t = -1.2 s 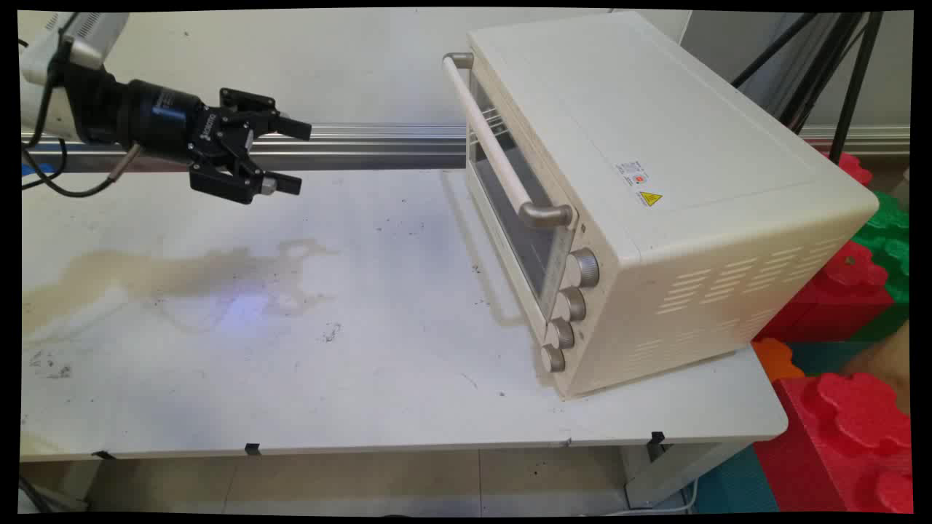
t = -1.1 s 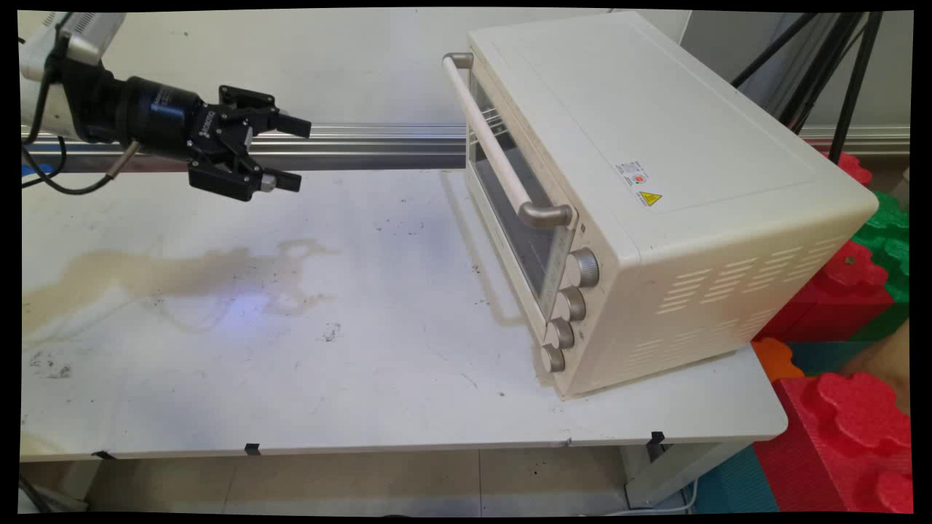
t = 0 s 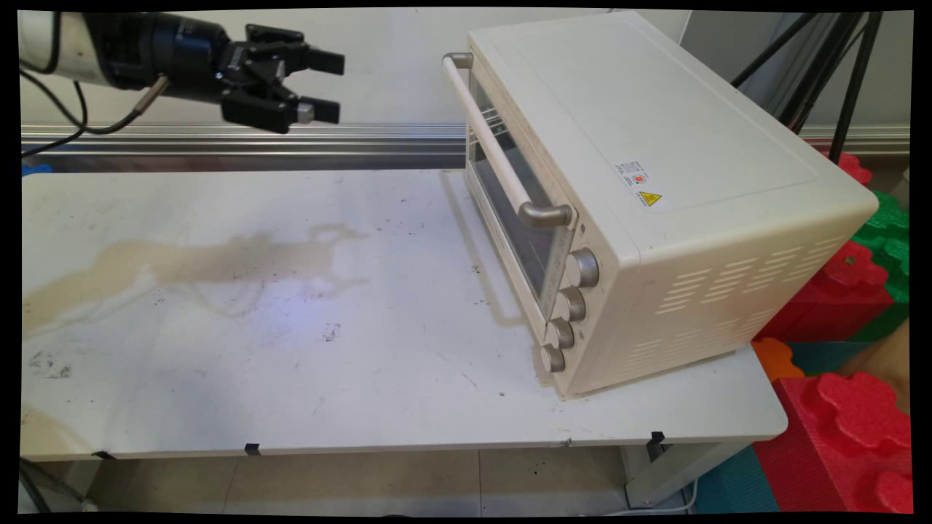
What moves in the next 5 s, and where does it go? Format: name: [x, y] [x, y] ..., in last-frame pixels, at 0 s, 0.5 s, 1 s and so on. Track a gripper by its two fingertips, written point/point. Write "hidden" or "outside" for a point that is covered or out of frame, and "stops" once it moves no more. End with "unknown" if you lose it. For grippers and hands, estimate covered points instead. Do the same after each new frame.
toaster oven glass door: [511, 185] [511, 185] [511, 185] [511, 185] [511, 185] [511, 185] [511, 185] [510, 185] [508, 185] [502, 187] [491, 191]
black robot gripper: [344, 64]/[339, 114] [384, 57]/[385, 105] [431, 67]/[437, 113] [461, 78]/[470, 121] [478, 88]/[485, 120] [492, 97]/[495, 114] [503, 108]/[502, 116] [507, 116]/[505, 124] [506, 124]/[504, 131] [498, 130]/[495, 137] [481, 139]/[476, 146]

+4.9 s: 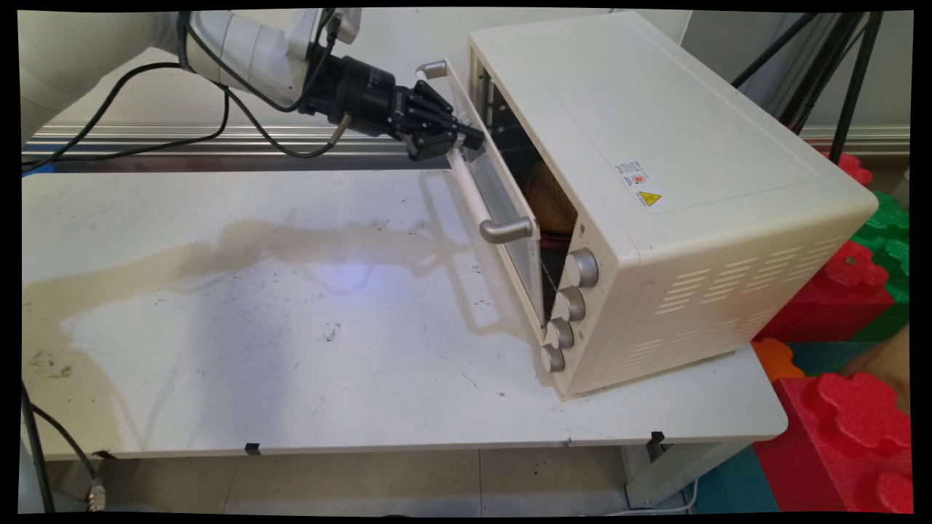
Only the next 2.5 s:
toaster oven glass door: [492, 191] [482, 197] [472, 203] [455, 212] [440, 225] [434, 237]
black robot gripper: [484, 137]/[479, 144] [462, 152]/[457, 159] [440, 167]/[435, 174] [413, 189]/[409, 196] [386, 217]/[381, 224] [368, 237]/[363, 244]

